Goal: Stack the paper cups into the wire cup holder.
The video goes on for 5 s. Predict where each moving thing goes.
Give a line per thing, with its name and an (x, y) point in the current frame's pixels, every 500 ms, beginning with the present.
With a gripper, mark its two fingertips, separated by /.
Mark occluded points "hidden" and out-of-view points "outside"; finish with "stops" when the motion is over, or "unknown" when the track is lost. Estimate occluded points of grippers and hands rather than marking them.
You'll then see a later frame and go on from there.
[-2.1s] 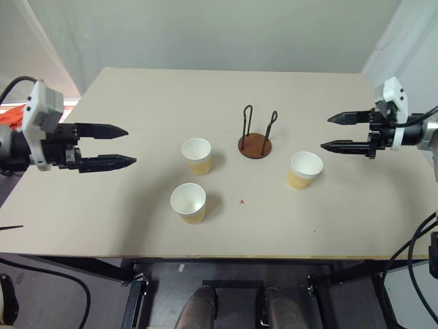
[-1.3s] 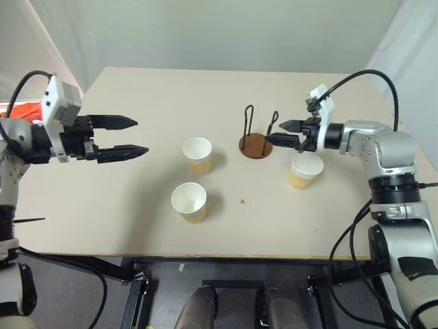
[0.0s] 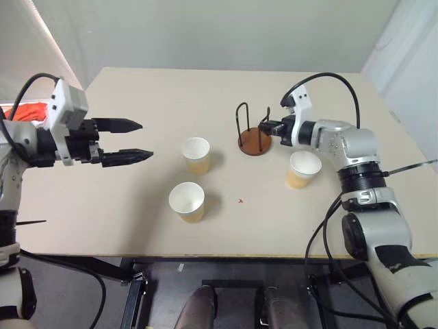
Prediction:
wire cup holder with wooden base: (254, 134) (249, 162) (244, 198) stops
tan and white paper cup: (304, 170) (304, 170) (304, 170) (304, 170) (304, 170) (301, 160) (280, 130) (249, 163) (247, 170) (242, 188) (243, 188)
left gripper: (143, 127)/(154, 153) (150, 131)/(158, 159) (169, 148)/(169, 181) (171, 150)/(171, 182) (174, 146)/(174, 179) (178, 143)/(178, 179) (173, 142)/(173, 178) (171, 142)/(172, 178) (171, 146)/(171, 181) (178, 163)/(174, 197) (189, 193)/(181, 219)
right gripper: (259, 125)/(258, 127) (260, 150)/(259, 152) (261, 188)/(260, 193) (275, 187)/(273, 206) (298, 161)/(298, 189) (299, 160)/(297, 178) (290, 132)/(279, 147) (258, 167)/(253, 181) (253, 165)/(254, 185) (258, 151)/(270, 187) (286, 140)/(290, 176)

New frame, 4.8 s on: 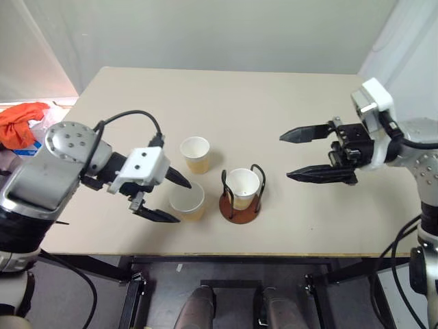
wire cup holder with wooden base: (241, 197) (243, 197) (246, 197) (247, 198) (251, 201) stops
tan and white paper cup: (242, 188) (245, 188) (248, 188) (250, 189) (253, 192) stops
tan and white paper cup: (188, 201) (187, 198) (192, 170) (224, 146) (245, 154) (252, 160) (256, 183) (258, 190) (257, 190) stops
tan and white paper cup: (196, 155) (199, 154) (202, 154) (204, 155) (207, 157) (208, 157) (208, 157) (210, 157) (209, 157) (204, 157) (236, 93)
left gripper: (192, 187)/(181, 221) (185, 201)/(182, 216) (185, 181)/(191, 189) (213, 157)/(221, 167) (233, 162)/(238, 174) (240, 168)/(244, 179) (260, 160)/(239, 178) (227, 142)/(214, 164) (211, 151)/(202, 172) (203, 158)/(203, 167) (228, 95)/(233, 109)
right gripper: (279, 138)/(286, 175) (295, 141)/(296, 177) (308, 144)/(306, 179) (326, 145)/(320, 179) (343, 146)/(331, 181) (351, 149)/(335, 183) (353, 147)/(337, 180) (341, 142)/(327, 175) (337, 145)/(323, 178) (339, 145)/(324, 177) (343, 146)/(328, 178)

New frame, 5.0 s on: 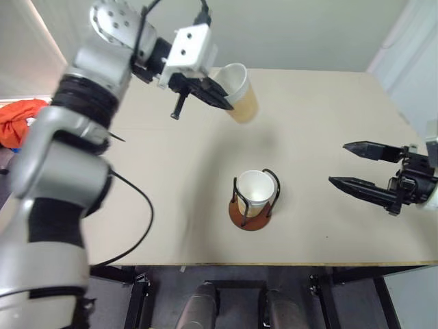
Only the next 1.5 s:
tan and white paper cup: (236, 93) (249, 150) (256, 179) (249, 185)
left gripper: (228, 95)/(233, 109) (240, 150)/(241, 163) (250, 169)/(235, 182) (235, 150)/(215, 176)
right gripper: (343, 146)/(328, 178) (343, 150)/(328, 182) (343, 152)/(327, 184) (334, 148)/(320, 178)

